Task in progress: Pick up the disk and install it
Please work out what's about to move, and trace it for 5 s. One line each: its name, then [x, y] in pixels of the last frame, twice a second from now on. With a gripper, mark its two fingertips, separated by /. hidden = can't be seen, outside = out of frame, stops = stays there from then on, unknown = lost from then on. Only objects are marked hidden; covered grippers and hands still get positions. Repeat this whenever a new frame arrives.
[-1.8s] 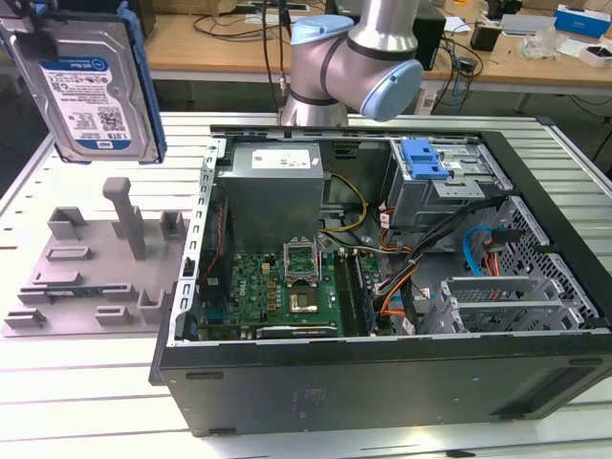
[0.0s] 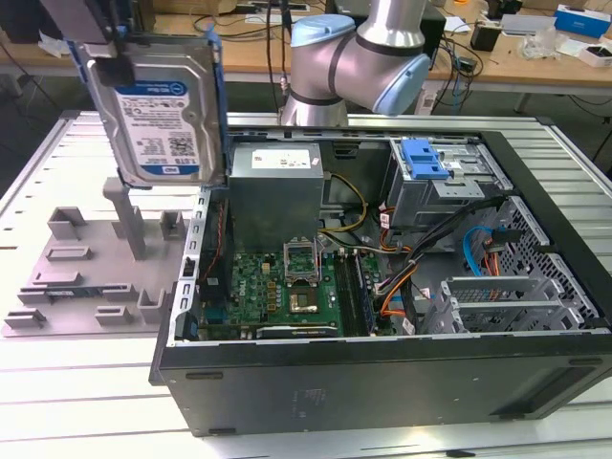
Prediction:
hard disk in blue caddy: [157, 111] [185, 117] [213, 123] [241, 129] [263, 133] [294, 140] [332, 148] [370, 158] [394, 164] [406, 166] [406, 166]
gripper: [123, 68]/[114, 83] [152, 73]/[145, 90] [178, 79]/[172, 95] [207, 85]/[202, 102] [236, 90]/[233, 108] [268, 97]/[268, 116] [301, 104]/[302, 124] [333, 112]/[337, 132] [368, 121]/[375, 142] [374, 122]/[381, 143] [374, 122]/[381, 144]

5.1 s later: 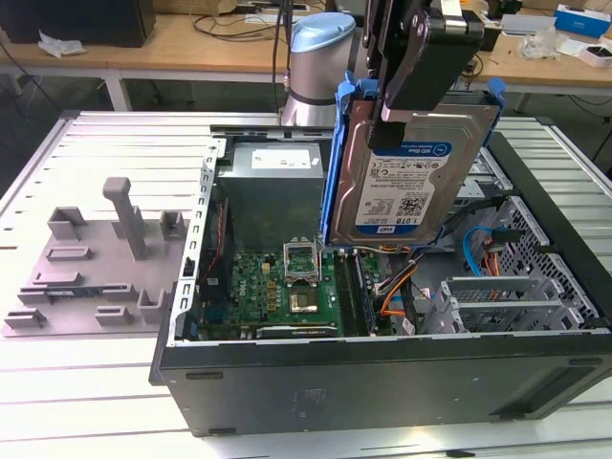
hard disk in blue caddy: [406, 166] [406, 166] [406, 166] [406, 166] [409, 167] [422, 168] [434, 169] [448, 170] [466, 171] [484, 172] [512, 174]
gripper: [374, 122]/[381, 144] [374, 122]/[381, 144] [374, 122]/[381, 144] [374, 122]/[381, 144] [374, 123]/[381, 144] [382, 123]/[389, 144] [400, 124]/[409, 146] [418, 125]/[428, 146] [436, 126]/[447, 147] [455, 127]/[468, 149] [483, 130]/[497, 152]

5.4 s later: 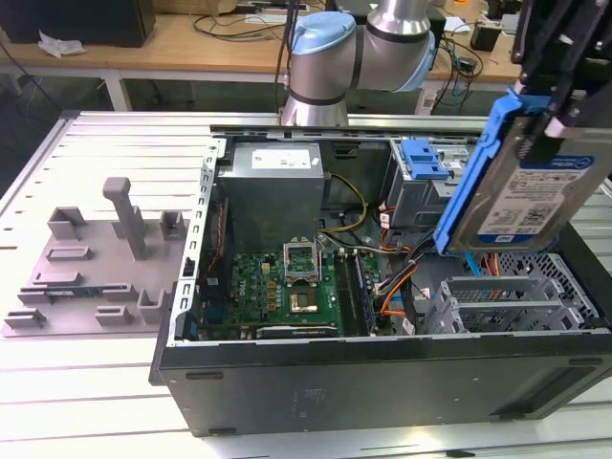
hard disk in blue caddy: [535, 176] [549, 177] [558, 178] [559, 178] [560, 178] [560, 178] [559, 182] [560, 185] [562, 188] [563, 192] [563, 196]
gripper: [516, 134]/[532, 156] [536, 136]/[554, 158] [540, 136]/[557, 158] [541, 136]/[558, 158] [542, 136]/[560, 158] [542, 137]/[559, 159] [541, 139]/[558, 161] [542, 143]/[560, 165] [542, 147]/[560, 170] [542, 152]/[560, 175] [543, 157]/[561, 180]

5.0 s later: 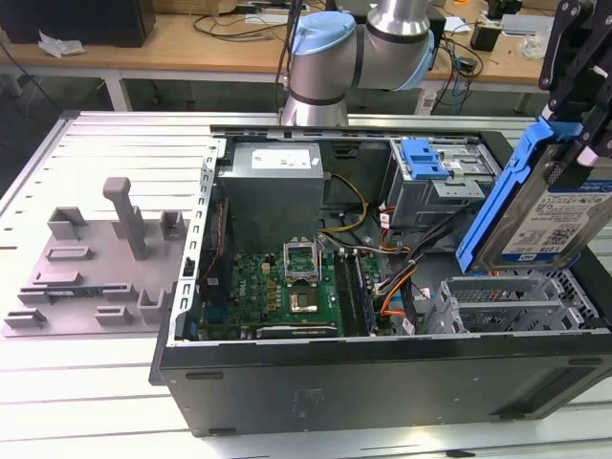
hard disk in blue caddy: [563, 196] [561, 201] [560, 204] [559, 207] [557, 210] [555, 213] [554, 217] [553, 220] [552, 223] [551, 226] [549, 230]
gripper: [543, 157]/[561, 180] [543, 162]/[561, 186] [541, 166]/[559, 190] [539, 170]/[557, 193] [537, 173]/[555, 197] [536, 177]/[553, 200] [536, 180]/[552, 204] [535, 184]/[552, 208] [536, 189]/[553, 213] [534, 192]/[550, 216] [531, 197]/[547, 221]

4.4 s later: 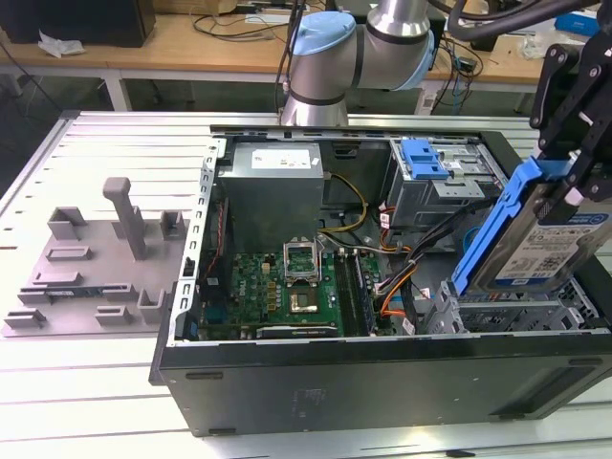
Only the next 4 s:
hard disk in blue caddy: [552, 226] [549, 229] [546, 234] [542, 239] [536, 248] [522, 269] [508, 290] [494, 311] [486, 323]
gripper: [534, 191]/[551, 215] [531, 196]/[547, 220] [528, 201]/[544, 225] [524, 207]/[540, 231] [519, 214]/[534, 238] [515, 222]/[529, 246] [509, 231]/[523, 255] [503, 241]/[516, 265] [500, 240]/[516, 270]

